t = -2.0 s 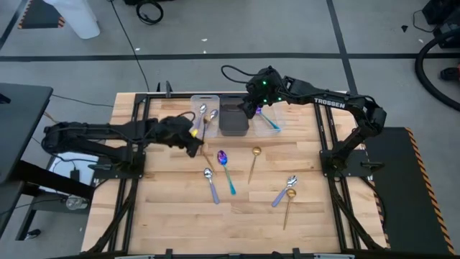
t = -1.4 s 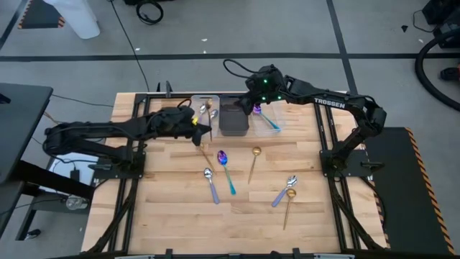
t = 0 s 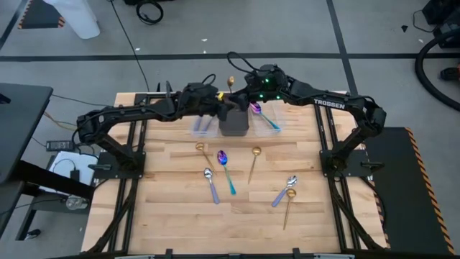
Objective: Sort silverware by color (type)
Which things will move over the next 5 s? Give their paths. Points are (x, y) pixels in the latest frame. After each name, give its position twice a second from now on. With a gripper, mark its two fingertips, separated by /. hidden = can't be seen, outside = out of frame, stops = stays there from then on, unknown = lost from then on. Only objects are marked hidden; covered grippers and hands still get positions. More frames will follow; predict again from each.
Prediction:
gold spoon: (234, 98) (234, 95) (233, 96) (231, 100) (232, 106) (232, 114) stops
robot's left gripper: (233, 106)/(233, 106) (235, 102)/(235, 102) (230, 108)/(232, 109) (207, 117)/(210, 120) (188, 121)/(192, 124) (189, 121)/(193, 125) (190, 120)/(194, 124) (191, 120)/(194, 123) (191, 120)/(195, 123) (197, 122)/(201, 126) (199, 126)/(202, 131)
robot's right gripper: (228, 99)/(232, 95) (229, 98)/(231, 95) (231, 97)/(232, 97) (227, 102)/(228, 102) (227, 110)/(228, 109) (231, 114)/(231, 113) (235, 118)/(236, 117) (234, 120)/(237, 119) (234, 118)/(237, 116) (236, 122)/(239, 120) (241, 141)/(245, 139)

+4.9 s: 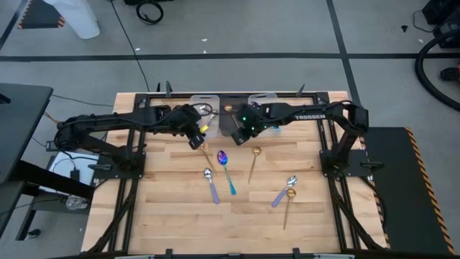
gold spoon: (254, 163) (254, 163) (254, 163) (254, 163) (254, 163) (258, 164) (258, 164) (255, 158) (247, 142) (240, 125) (236, 111)
robot's left gripper: (198, 125)/(201, 130) (200, 124)/(204, 129) (201, 123)/(205, 128) (185, 124)/(188, 129) (192, 124)/(196, 129) (191, 124)/(195, 129) (191, 124)/(195, 129) (191, 124)/(195, 129) (191, 122)/(194, 127) (182, 122)/(186, 127) (185, 125)/(189, 130)
robot's right gripper: (239, 137)/(243, 135) (250, 150)/(255, 148) (252, 159)/(259, 156) (253, 160)/(260, 157) (252, 159)/(258, 157) (257, 160)/(261, 158) (258, 160)/(259, 159) (249, 157)/(249, 157) (239, 146)/(239, 146) (233, 126)/(233, 126) (232, 101)/(233, 101)

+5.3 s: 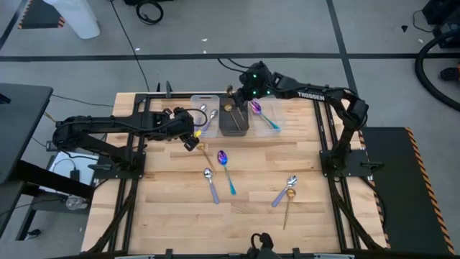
gold spoon: (233, 117) (233, 117) (233, 117) (233, 117) (235, 120) (239, 125) (243, 133) (244, 138) stops
gold spoon: (236, 103) (236, 101) (235, 104) (239, 112) (241, 117) (245, 122) (249, 131) (250, 136) stops
dark grey container: (234, 117) (234, 117) (234, 117) (234, 117) (236, 119) (240, 124) (244, 131) (247, 136) stops
robot's right gripper: (231, 97)/(231, 96) (231, 95)/(231, 95) (229, 98)/(229, 97) (234, 109)/(234, 109) (237, 110)/(237, 109) (242, 116)/(242, 116) (245, 126)/(245, 126) (245, 130)/(246, 130) (244, 131)/(246, 130) (238, 125)/(239, 123) (239, 114)/(240, 111)

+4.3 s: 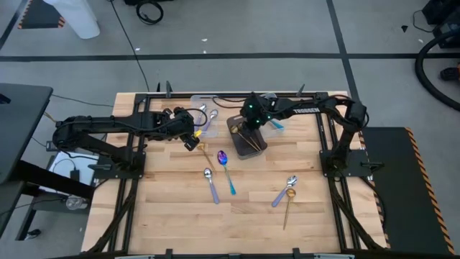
gold spoon: (244, 138) (244, 138) (244, 138) (244, 138) (244, 138) (244, 138) (233, 132) stops
gold spoon: (249, 137) (249, 137) (249, 137) (249, 137) (249, 137) (249, 136) (240, 132) stops
dark grey container: (247, 136) (247, 136) (247, 136) (247, 136) (247, 136) (247, 136) (234, 131) stops
robot's right gripper: (240, 131)/(242, 129) (240, 119)/(241, 117) (236, 112)/(237, 109) (240, 112)/(243, 108) (239, 117)/(240, 111) (242, 118)/(242, 112) (243, 113)/(243, 111) stops

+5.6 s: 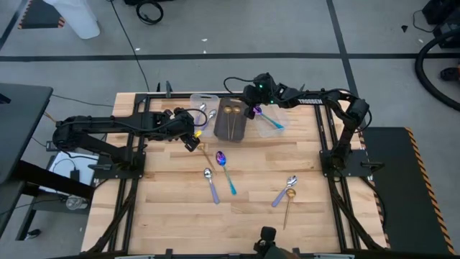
robot's left gripper: (189, 127)/(193, 131) (189, 127)/(193, 131) (189, 127)/(193, 131) (189, 127)/(193, 131) (208, 126)/(211, 131) (205, 123)/(207, 129) (201, 116)/(204, 121) (204, 122)/(207, 127) (205, 133)/(209, 137) (202, 137)/(205, 142) (201, 137)/(204, 142)
robot's right gripper: (240, 99)/(240, 99) (239, 99)/(239, 98) (233, 104)/(235, 99) (226, 120)/(228, 115) (234, 151)/(235, 149) (258, 176)/(261, 173) (270, 191)/(275, 189) (284, 202)/(291, 201) (286, 205)/(294, 205) (282, 207)/(289, 206) (285, 208)/(286, 208)

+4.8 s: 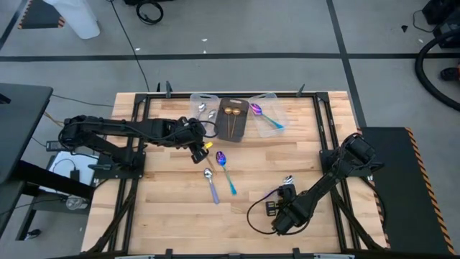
gold spoon: hidden hidden hidden hidden (247, 140) (246, 141) (243, 143) (242, 142) (242, 139) (241, 129) (238, 109)
robot's left gripper: (201, 137)/(204, 142) (204, 137)/(207, 142) (211, 139)/(214, 145) (217, 155)/(219, 161) (237, 156)/(238, 162) (243, 152)/(245, 160) (247, 151)/(247, 158) (247, 152)/(247, 154) (247, 153)/(247, 154) (246, 138)/(247, 139) (243, 119)/(243, 120)
robot's right gripper: (285, 208)/(286, 208) (286, 208)/(286, 208) (276, 200)/(277, 199) (251, 185)/(252, 184) (249, 146)/(249, 146) (245, 142)/(246, 141) (241, 145)/(241, 145) (240, 146)/(241, 144) (239, 148)/(243, 141) (249, 140)/(256, 134) (250, 137)/(257, 131)

